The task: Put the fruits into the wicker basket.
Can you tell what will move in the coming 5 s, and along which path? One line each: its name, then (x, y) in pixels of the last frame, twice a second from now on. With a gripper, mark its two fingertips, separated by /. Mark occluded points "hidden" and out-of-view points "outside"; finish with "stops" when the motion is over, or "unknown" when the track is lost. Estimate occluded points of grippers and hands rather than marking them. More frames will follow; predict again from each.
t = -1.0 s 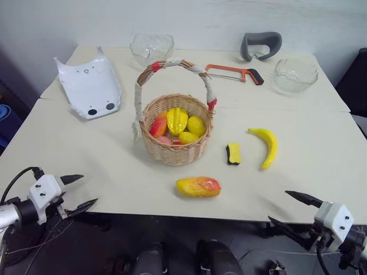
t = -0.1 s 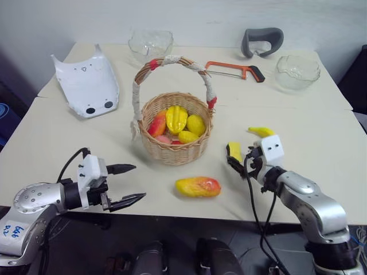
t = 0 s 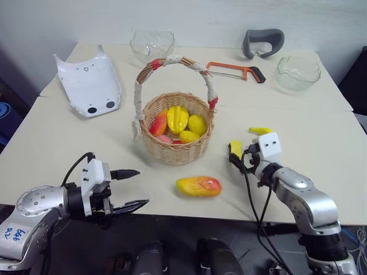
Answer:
yellow and black sponge: (235, 152) (220, 145) (220, 145) (220, 145) (236, 148) (275, 156) (315, 163) (334, 168) stops
yellow-red papaya: (196, 184) (196, 184) (196, 184) (196, 184) (196, 184) (196, 184) (196, 184) (196, 185) (196, 187) (178, 111) (174, 117)
left gripper: (140, 172)/(149, 201) (149, 173)/(157, 203) (153, 169)/(160, 198) (154, 167)/(160, 196) (154, 164)/(160, 194) (153, 159)/(157, 188) (151, 154)/(155, 183) (137, 166)/(138, 195) (132, 178)/(133, 209) (128, 155)/(134, 182) (130, 147)/(137, 171)
right gripper: (241, 150)/(229, 153) (236, 150)/(225, 156) (229, 147)/(223, 157) (218, 134)/(214, 148) (224, 139)/(223, 148) (258, 136)/(252, 151) (293, 133)/(281, 154) (245, 152)/(238, 178) (196, 178)/(192, 199) (186, 105)/(169, 126) (174, 111)/(163, 136)

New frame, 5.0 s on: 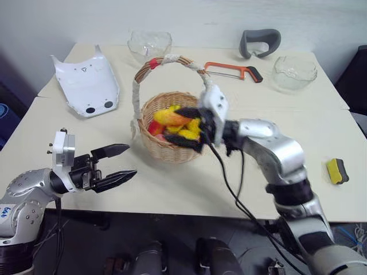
yellow-red papaya: (174, 117) (173, 125) (173, 125) (173, 125) (173, 125) (173, 125) (173, 125) (173, 126) (175, 129) (183, 137) (277, 105)
yellow banana: hidden (266, 143) (266, 143) (266, 143) (264, 141) (211, 117) (174, 108) (169, 113) (175, 115) (190, 121) (293, 101)
wicker basket: (173, 122) (173, 122) (173, 122) (173, 122) (173, 122) (173, 122) (173, 122) (175, 123) (179, 126) (189, 133) (288, 103)
left gripper: (130, 147)/(137, 171) (151, 139)/(155, 170) (155, 139)/(158, 164) (151, 137)/(157, 166) (146, 138)/(152, 166) (130, 144)/(140, 168) (118, 143)/(131, 165) (116, 139)/(130, 162) (121, 137)/(133, 160) (127, 134)/(138, 158) (150, 125)/(156, 149)
right gripper: (174, 111)/(163, 136) (296, 154)/(271, 170) (310, 169)/(283, 180) (275, 131)/(255, 134) (267, 136)/(258, 138) (215, 111)/(205, 115) (197, 110)/(188, 121) (213, 123)/(205, 140) (209, 118)/(204, 129) (214, 118)/(212, 123) (313, 102)/(308, 104)

